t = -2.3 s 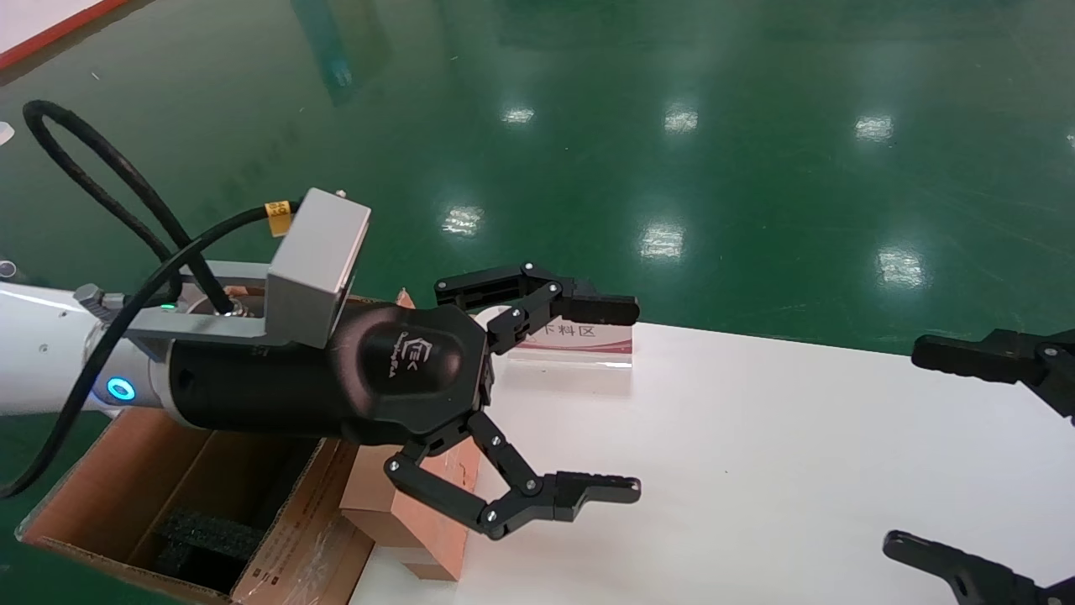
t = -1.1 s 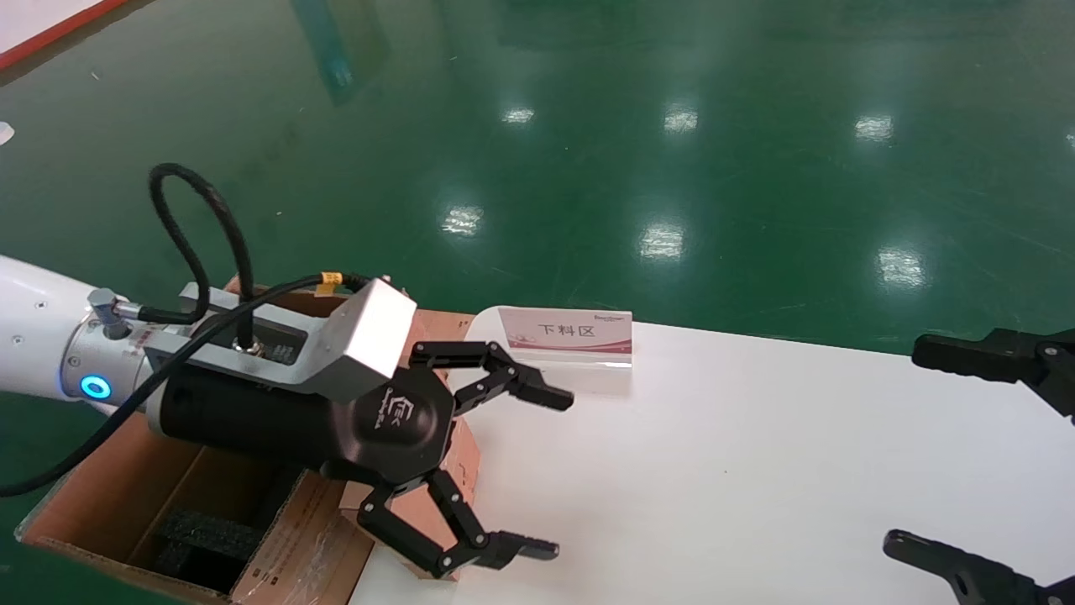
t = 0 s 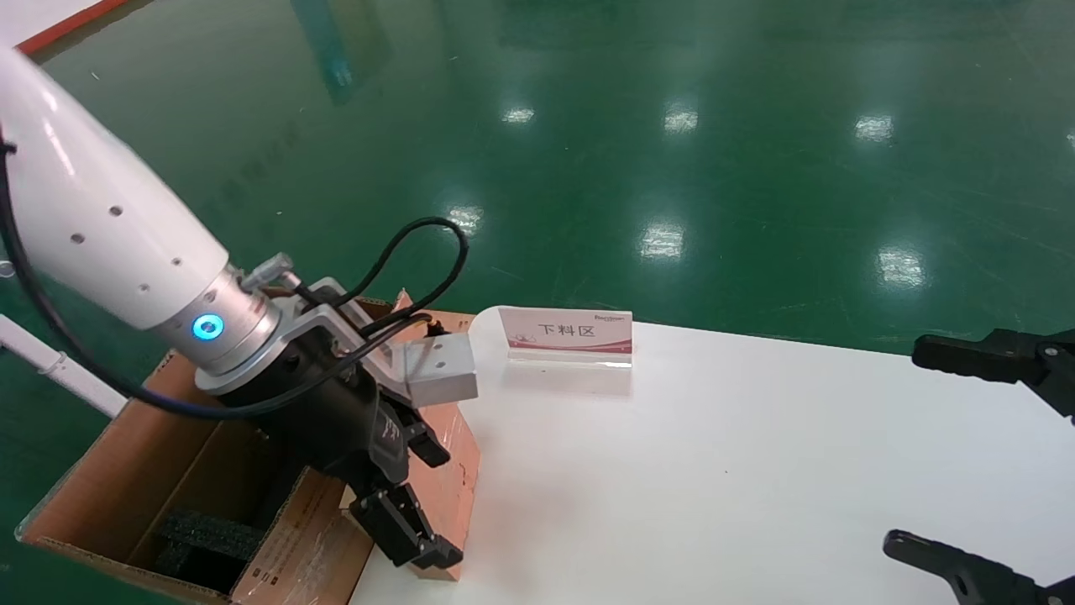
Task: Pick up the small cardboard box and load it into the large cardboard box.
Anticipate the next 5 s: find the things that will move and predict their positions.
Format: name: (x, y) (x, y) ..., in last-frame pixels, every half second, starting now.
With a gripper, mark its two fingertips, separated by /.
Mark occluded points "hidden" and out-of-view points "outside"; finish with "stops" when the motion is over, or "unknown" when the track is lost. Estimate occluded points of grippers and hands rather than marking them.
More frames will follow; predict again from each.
small cardboard box: (413, 471) (413, 471) (413, 471) (413, 471) (413, 471) (413, 471) (408, 472) (404, 472) (402, 472) (398, 467) (401, 431)
robot's left gripper: (471, 553)/(470, 462) (419, 521)/(406, 440) (373, 560)/(349, 480) (389, 557)/(354, 485) (416, 534)/(378, 470) (430, 509)/(390, 452) (423, 500)/(381, 444) (418, 499)/(377, 443) (417, 498)/(378, 447) (413, 492)/(386, 457) (409, 471)/(396, 455)
robot's right gripper: outside/(1068, 407) outside/(1068, 407) outside/(1068, 407) outside/(1068, 407) outside/(1068, 407) outside/(1068, 407) outside/(1068, 407) outside/(1067, 407) outside/(1057, 412) (1022, 562)/(1026, 434) (1004, 512)/(1007, 466)

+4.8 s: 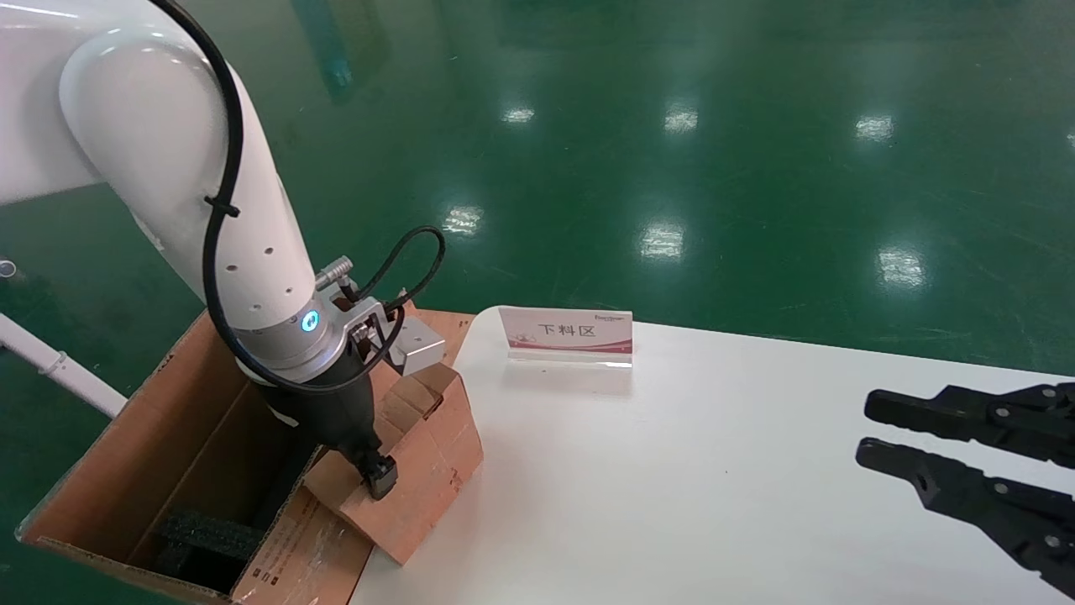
small cardboard box: (395, 462) (410, 385) (321, 235) (214, 262) (156, 348) (171, 397) (190, 407) (181, 404) (176, 403) (182, 410) (182, 419)
robot's left gripper: (410, 484)/(393, 462) (409, 402)/(396, 389) (313, 247)/(298, 237) (203, 276)/(188, 266) (152, 368)/(138, 358) (175, 410)/(161, 401) (188, 418)/(174, 409) (174, 415)/(160, 406) (175, 410)/(161, 401) (181, 419)/(168, 410) (183, 428)/(170, 419)
robot's right gripper: (1008, 528)/(1012, 454) (1002, 497)/(1004, 478) (1002, 493)/(1003, 482) (1002, 493)/(1003, 482) (1002, 496)/(1003, 480) (1008, 526)/(1011, 456) (1035, 584)/(1039, 423) outside/(1064, 409) stops

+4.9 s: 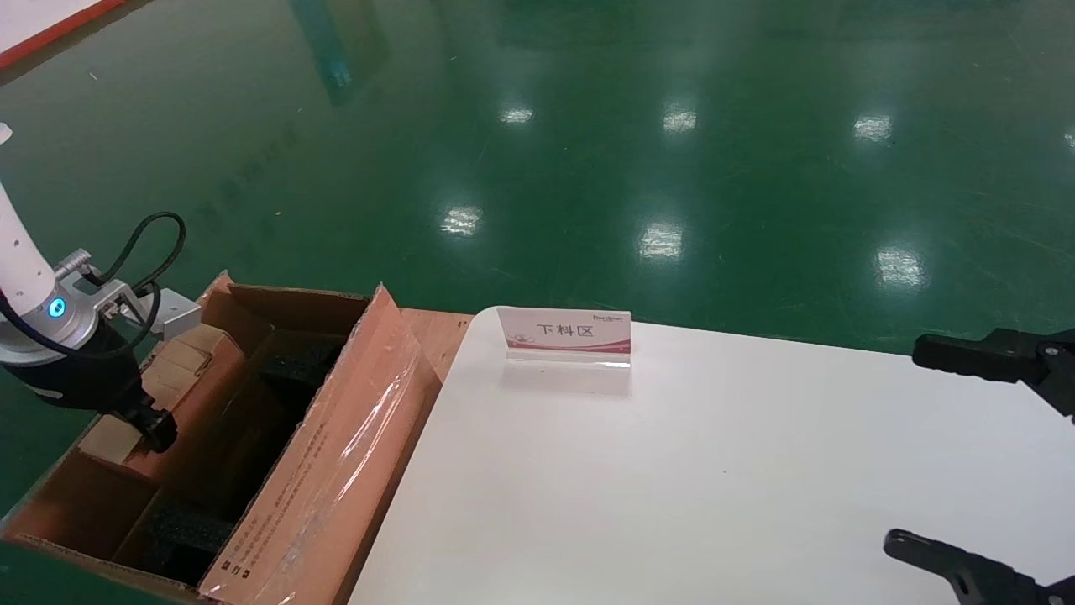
small cardboard box: (183, 418) (178, 423) (183, 414) (182, 410) (177, 410) (176, 410) (176, 410) (206, 435) (236, 459) (260, 479) (260, 479)
robot's left gripper: (184, 427)/(170, 417) (181, 430)/(167, 422) (183, 419)/(169, 411) (181, 416)/(166, 408) (175, 416)/(161, 408) (175, 416)/(161, 408) (175, 416)/(161, 408) (177, 417)/(157, 406) (184, 421)/(147, 400) (231, 377)/(187, 345) (330, 317)/(295, 270)

